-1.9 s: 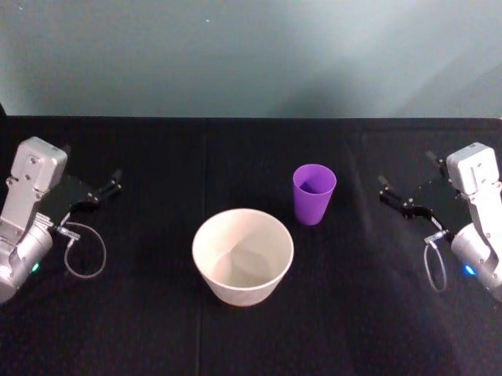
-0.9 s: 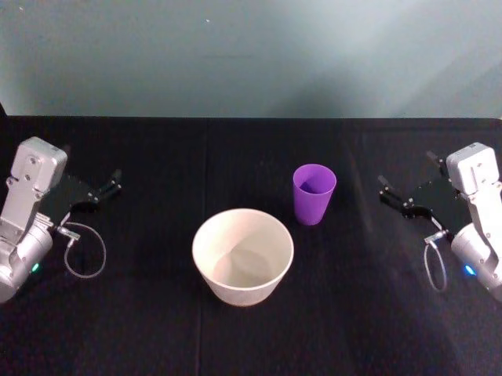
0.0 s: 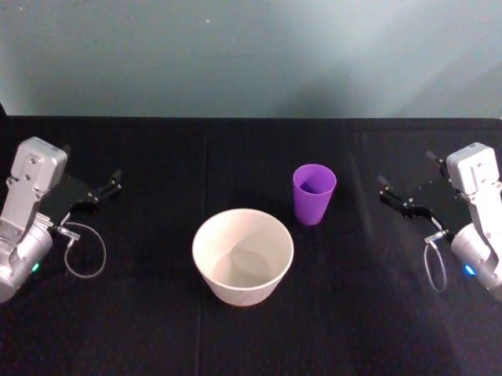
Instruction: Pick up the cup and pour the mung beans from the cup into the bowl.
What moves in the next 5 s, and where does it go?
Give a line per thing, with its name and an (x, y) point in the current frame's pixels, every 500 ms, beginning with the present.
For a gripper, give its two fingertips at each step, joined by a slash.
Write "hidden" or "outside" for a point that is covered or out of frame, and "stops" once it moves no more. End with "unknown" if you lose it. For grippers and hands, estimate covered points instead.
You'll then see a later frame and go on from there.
purple plastic cup: (313, 193) (313, 193) (313, 193) (313, 193) (313, 193) (313, 193) (313, 193) (314, 190) (325, 179) (336, 168) (336, 167)
robot's right gripper: (382, 182)/(427, 158) (382, 182)/(427, 158) (382, 182)/(427, 158) (367, 203)/(409, 178) (329, 221)/(367, 194) (306, 208)/(343, 183) (288, 199)/(324, 176) (288, 190)/(318, 174) (292, 184)/(320, 167) (310, 164)/(341, 148) (310, 163)/(341, 145)

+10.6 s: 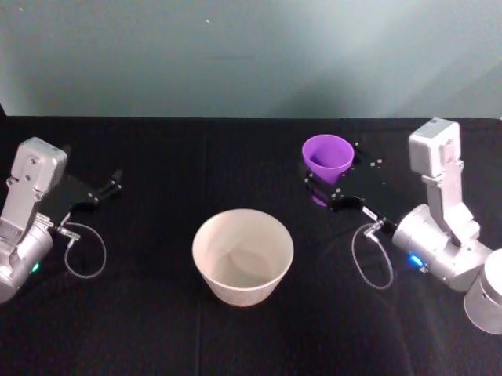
purple plastic cup: (327, 168) (303, 172) (286, 181) (282, 193) (280, 203) (276, 206) (274, 209) (271, 211) stops
robot's right gripper: (301, 168)/(332, 146) (281, 184)/(307, 152) (268, 197)/(288, 160) (264, 210)/(276, 171) (262, 219)/(267, 180) (259, 222)/(259, 184) (260, 225)/(255, 188) (257, 226)/(249, 191) (257, 227)/(247, 193) stops

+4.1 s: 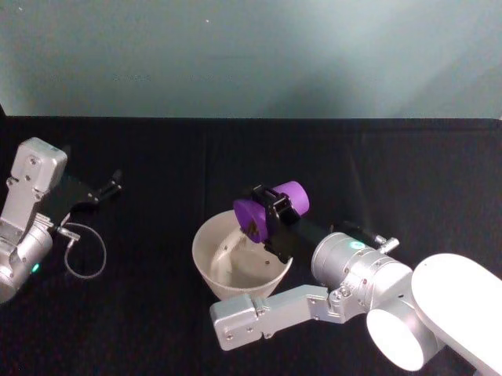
mung beans: (255, 230) (254, 232) (253, 234) (251, 239) (247, 252) (245, 259) (244, 262) (243, 264) stops

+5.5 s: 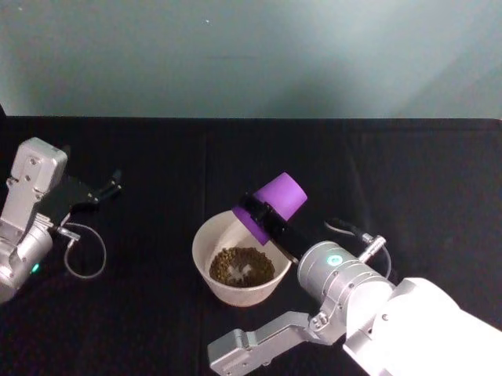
purple plastic cup: (268, 208) (267, 208) (265, 206) (260, 207) (254, 210) (254, 209) (280, 186) (310, 174) (323, 171) (333, 181) (331, 195)
robot's right gripper: (264, 223)/(241, 198) (265, 222)/(240, 199) (264, 220)/(237, 199) (264, 219)/(232, 203) (261, 221)/(226, 211) (258, 222)/(223, 212) (267, 200)/(252, 171) (289, 185)/(301, 147) (301, 178)/(329, 145) (308, 182)/(341, 159) (305, 195)/(337, 177)

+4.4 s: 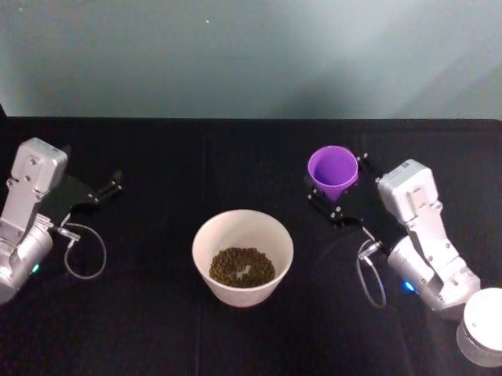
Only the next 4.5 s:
purple plastic cup: (333, 179) (331, 192) (329, 205) (327, 219) stops
robot's right gripper: (308, 180)/(341, 155) (306, 191)/(338, 172) (303, 206)/(333, 191) (300, 211)/(336, 193) (307, 193)/(349, 172) (353, 163)/(400, 149) (377, 181)/(424, 169) (374, 185)/(421, 172) stops

